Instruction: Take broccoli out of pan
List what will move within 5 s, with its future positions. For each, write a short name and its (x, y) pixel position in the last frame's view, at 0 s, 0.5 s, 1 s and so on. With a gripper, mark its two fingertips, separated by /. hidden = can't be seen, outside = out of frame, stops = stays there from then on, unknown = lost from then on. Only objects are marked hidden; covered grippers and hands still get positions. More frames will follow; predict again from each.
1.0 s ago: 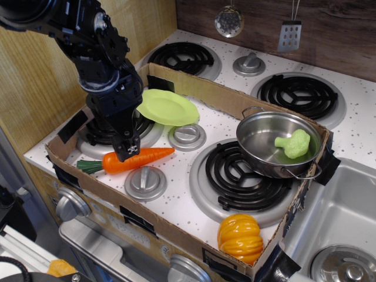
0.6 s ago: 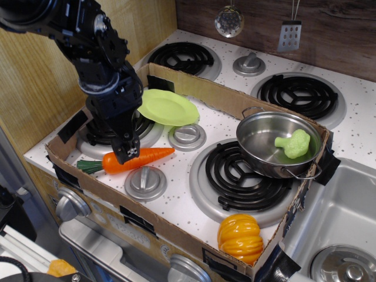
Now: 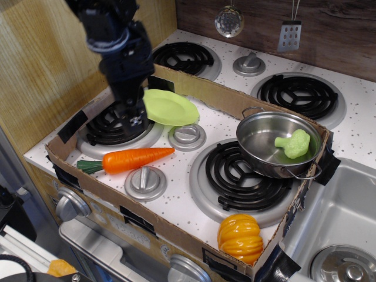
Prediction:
green toy broccoli: (294, 143) (294, 143) (294, 143) (294, 143) (294, 143) (295, 143) (297, 143) (295, 136) (278, 107) (209, 104) (142, 103)
black robot gripper: (136, 133)/(130, 119) (183, 123)/(177, 110) (225, 120)/(219, 107) (257, 135)/(251, 121) (275, 148)/(271, 132) (286, 156)/(282, 139) (302, 164)/(297, 146) (300, 158)/(295, 141) (288, 129)/(281, 115) (214, 126)/(211, 113) (144, 127)/(144, 114)

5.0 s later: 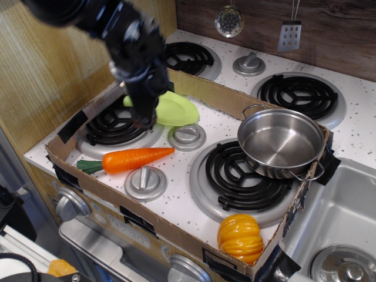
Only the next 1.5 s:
green toy broccoli: (142, 103) (115, 122) (94, 129) (80, 159)
black robot gripper: (144, 127)/(144, 114) (119, 148)/(118, 133) (98, 154)/(99, 139) (79, 156)/(83, 142)

